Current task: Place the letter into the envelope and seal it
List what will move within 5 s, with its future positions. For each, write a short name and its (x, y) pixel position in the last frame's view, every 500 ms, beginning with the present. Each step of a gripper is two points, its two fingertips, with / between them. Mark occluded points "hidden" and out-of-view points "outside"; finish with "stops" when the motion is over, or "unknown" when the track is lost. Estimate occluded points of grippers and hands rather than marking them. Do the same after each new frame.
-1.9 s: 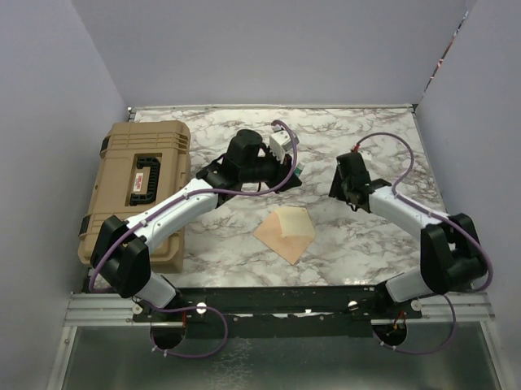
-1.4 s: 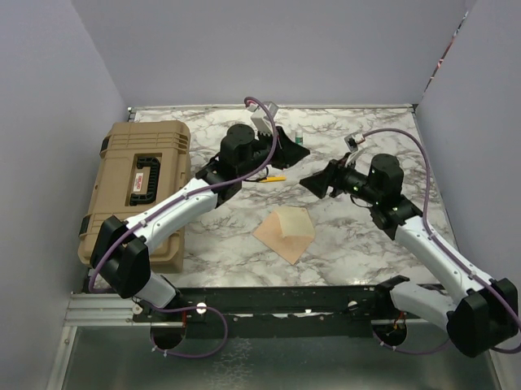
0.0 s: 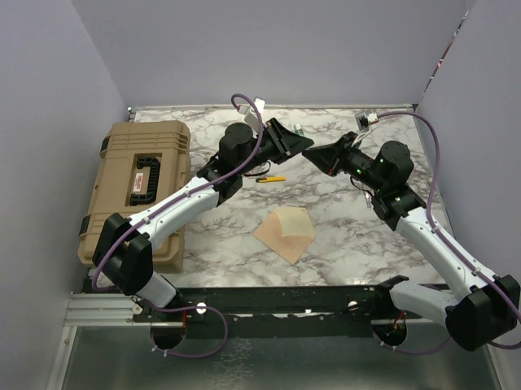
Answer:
green and white glue stick: (300, 136) (300, 141) (300, 139) (298, 132) (297, 135) (298, 137) (297, 137) (297, 136) (294, 134) (290, 131) (286, 128)
robot's left gripper: (309, 143)/(313, 141) (305, 139)/(307, 138) (306, 132)/(307, 131) (305, 124)/(306, 124) (305, 128)/(306, 128) (306, 132)/(307, 132) (305, 131)/(306, 131) (305, 132)/(306, 131) (301, 128)/(302, 128) (300, 126)/(300, 127) (294, 120)/(294, 121)
robot's right gripper: (306, 150)/(308, 149) (304, 156)/(306, 155) (302, 148)/(303, 148) (311, 137)/(305, 145) (307, 155)/(320, 144) (303, 153)/(317, 140) (297, 153)/(305, 145) (296, 151)/(300, 146) (295, 147)/(295, 147) (300, 145)/(299, 146) (317, 131)/(310, 131)

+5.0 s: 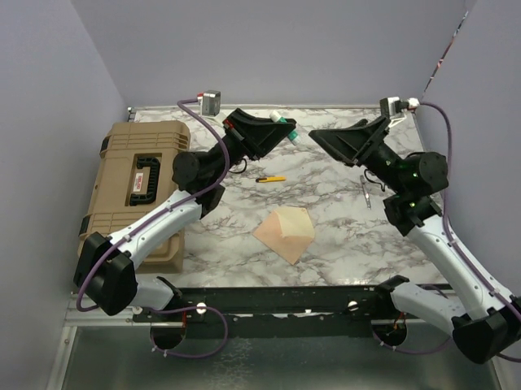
green and white glue stick: (286, 128) (284, 124) (283, 123) (283, 123) (283, 125) (283, 124) (285, 111) stops
robot's left gripper: (294, 121)/(294, 122) (291, 116)/(291, 116) (291, 117)/(291, 117) (289, 117)/(289, 117) (291, 118)/(291, 119) (291, 118)/(291, 119) (294, 105)/(294, 104) stops
robot's right gripper: (317, 131)/(310, 132) (303, 145)/(316, 124) (288, 143)/(298, 128) (292, 133)/(292, 131) (293, 138)/(293, 138) (311, 134)/(305, 134) (299, 146)/(321, 118) (296, 129)/(306, 116) (293, 127)/(300, 119) (293, 124)/(294, 122) (291, 127)/(300, 118)

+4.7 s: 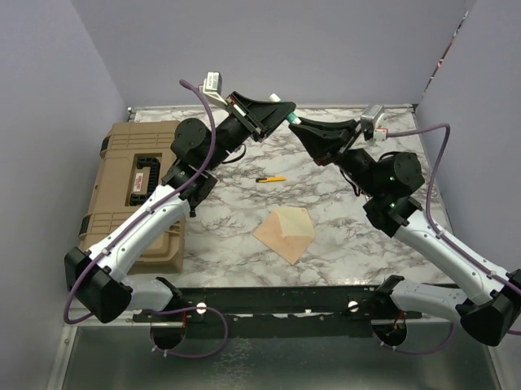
green and white glue stick: (286, 110) (285, 113) (285, 114) (286, 115) (285, 115) (292, 119) (294, 130) (295, 136) (294, 137) (295, 137) hidden
robot's left gripper: (293, 105)/(293, 104) (293, 107)/(293, 106) (293, 109)/(293, 108) (294, 111)/(294, 110) (293, 110)/(293, 109) (290, 119)/(293, 108) (290, 122)/(291, 119) (293, 126)/(293, 124) (293, 128)/(293, 127) (293, 129)/(293, 127) (293, 137)/(293, 126)
robot's right gripper: (295, 120)/(296, 119) (287, 132)/(302, 113) (285, 128)/(298, 112) (289, 128)/(302, 114) (287, 122)/(291, 116) (299, 125)/(304, 120) (295, 138)/(299, 133) (287, 143)/(300, 127) (283, 141)/(297, 125) (286, 136)/(292, 128) (291, 131)/(295, 126)

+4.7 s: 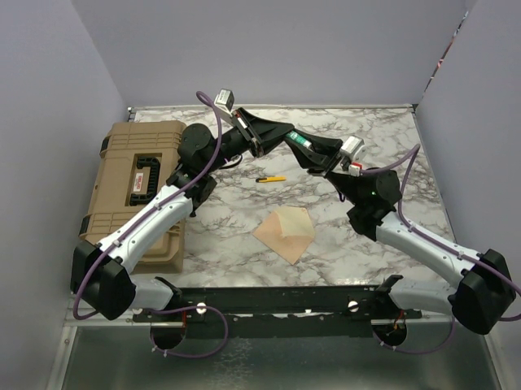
robot's left gripper: (293, 128)/(293, 126) (289, 148)/(291, 133) (274, 191)/(278, 188) (275, 224)/(275, 224) stops
robot's right gripper: (287, 134)/(291, 129) (304, 125)/(309, 122) (301, 190)/(305, 188) (290, 235)/(294, 233) (286, 241)/(290, 239) (280, 232)/(284, 230) (287, 240)/(291, 238) (283, 236)/(287, 234) (283, 236)/(287, 234) (288, 239)/(292, 237) (284, 235)/(288, 233)

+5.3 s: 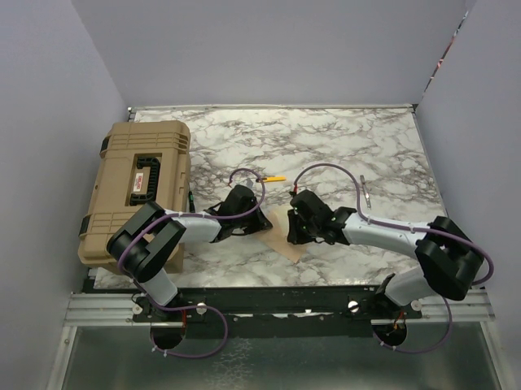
robot's left gripper: (272, 226)/(272, 226) (272, 225)/(272, 225) (273, 225)/(273, 225) (272, 223)/(277, 222) (269, 223)/(280, 223) (266, 224)/(272, 224) (265, 231)/(265, 231) (262, 239)/(262, 239) stops
robot's right gripper: (290, 239)/(294, 238) (286, 233)/(290, 232) (310, 209)/(315, 209) (330, 201)/(333, 204) (326, 201)/(334, 210) (342, 203)/(354, 216) (322, 212)/(324, 213) (313, 217)/(315, 218) (302, 215)/(303, 216) (290, 221)/(292, 222) (284, 228)/(286, 229)

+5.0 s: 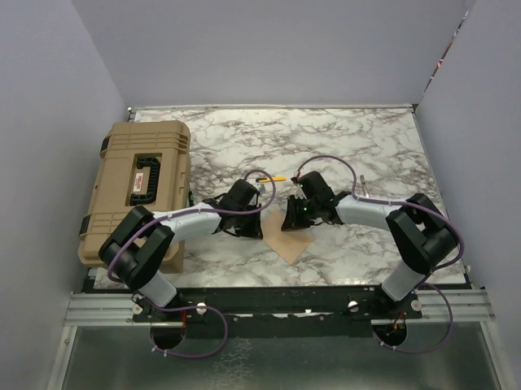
robot's left gripper: (263, 236)/(263, 236) (277, 212)/(277, 212) (276, 218)/(276, 218) stops

